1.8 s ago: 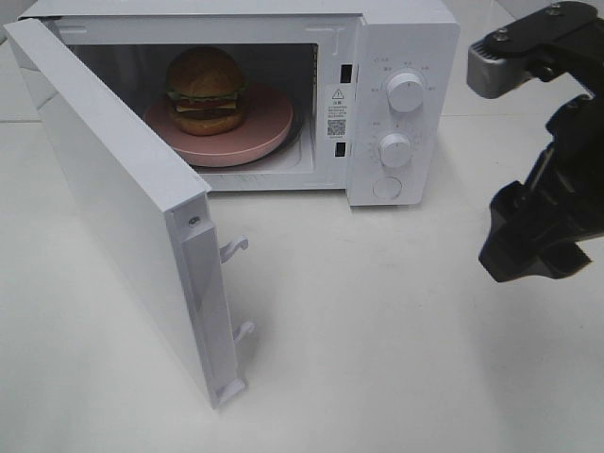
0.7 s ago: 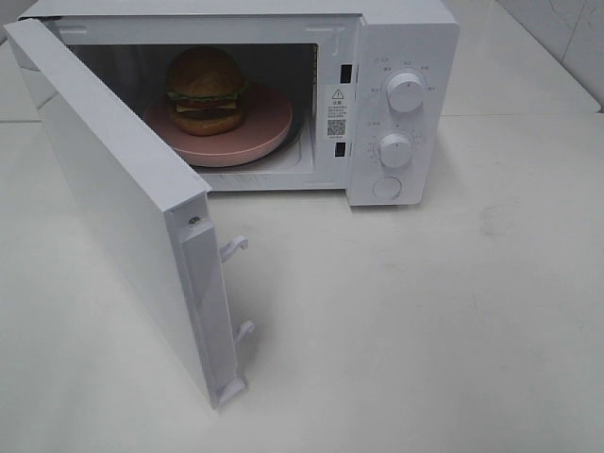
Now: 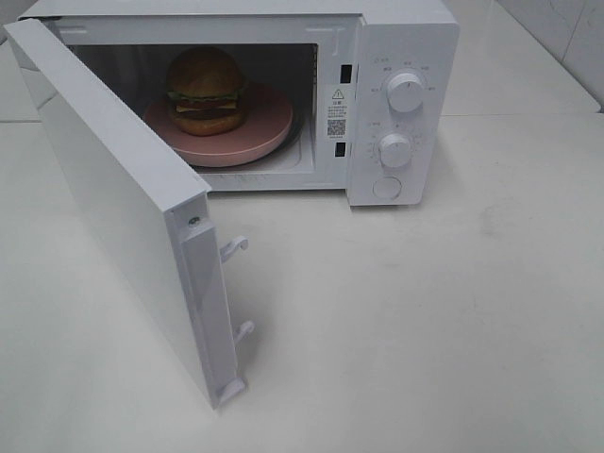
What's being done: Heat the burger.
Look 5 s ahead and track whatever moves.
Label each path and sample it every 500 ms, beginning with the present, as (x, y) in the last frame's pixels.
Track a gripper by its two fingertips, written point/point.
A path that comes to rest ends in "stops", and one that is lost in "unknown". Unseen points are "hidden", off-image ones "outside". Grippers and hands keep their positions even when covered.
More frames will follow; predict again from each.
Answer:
white microwave door: (126, 200) (126, 200) (126, 200) (126, 200) (126, 200) (126, 200) (126, 200) (126, 200) (126, 200) (156, 177) (182, 152)
left gripper: outside outside outside outside outside outside outside outside (5, 145)/(11, 190) (79, 135)/(82, 179) (159, 121)/(166, 163)

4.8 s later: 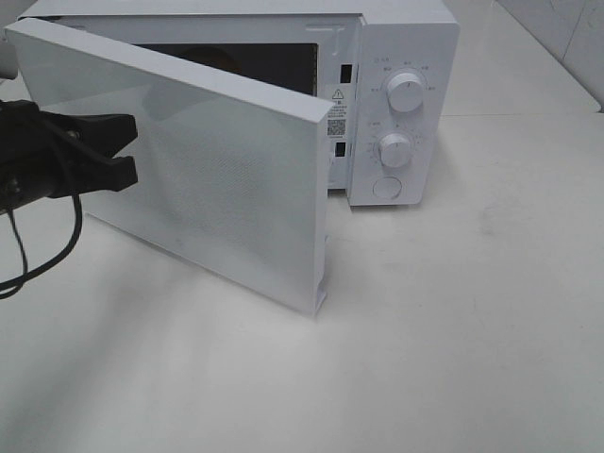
white microwave door: (177, 160) (188, 139) (198, 122) (199, 119) stops
left gripper: (134, 127)/(135, 172) (197, 112)/(213, 149) (257, 99)/(287, 130) (303, 92)/(336, 121) (324, 84)/(359, 109) (316, 106)/(354, 132) (293, 224)/(317, 230) (210, 278)/(222, 269) (91, 254)/(102, 243) outside outside

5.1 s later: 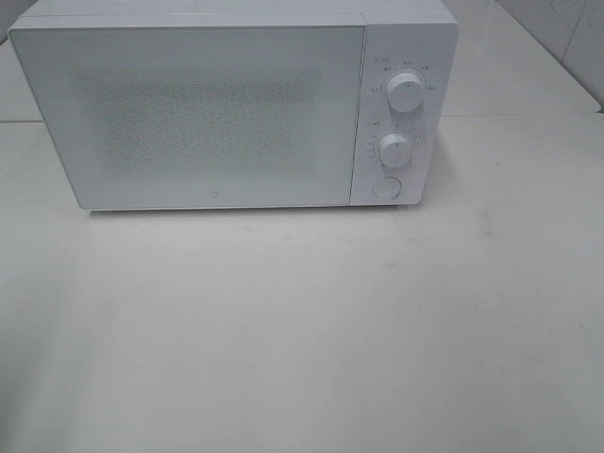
right gripper: outside outside outside outside outside outside outside outside outside (559, 108)/(602, 94) (531, 98)/(583, 82)

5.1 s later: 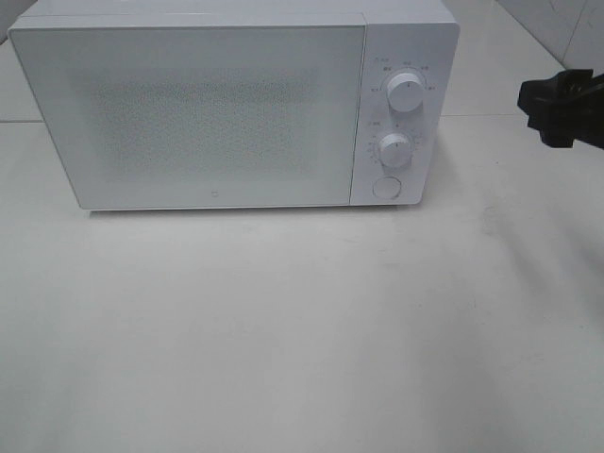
right gripper: (522, 94)/(576, 77) (497, 138)/(574, 131) (463, 157)/(541, 156) (419, 158)/(489, 158) (383, 149)/(447, 149) (364, 141)/(425, 142) (355, 141)/(416, 142) (361, 146)/(421, 147) (364, 146)/(422, 147) (379, 145)/(411, 148) (380, 142)/(410, 153)

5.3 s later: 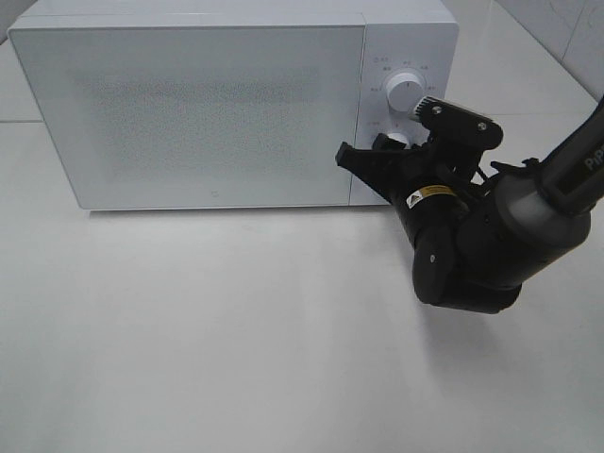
right gripper: (381, 141)/(410, 156) (387, 136)/(402, 164) (394, 134)/(394, 166) (396, 134)/(392, 167) (397, 134)/(390, 168) (397, 134)/(389, 168) (397, 134)/(386, 174) (411, 121)/(399, 176) (390, 131)/(398, 191) (352, 189)/(372, 210) (382, 246)/(413, 248)

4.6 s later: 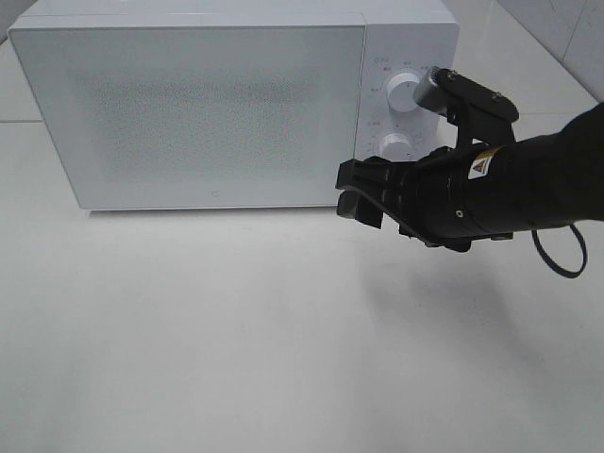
right gripper: (342, 206)/(364, 215) (396, 260)/(430, 260) (501, 267)/(539, 270) (593, 245)/(602, 253) outside outside outside outside outside outside outside

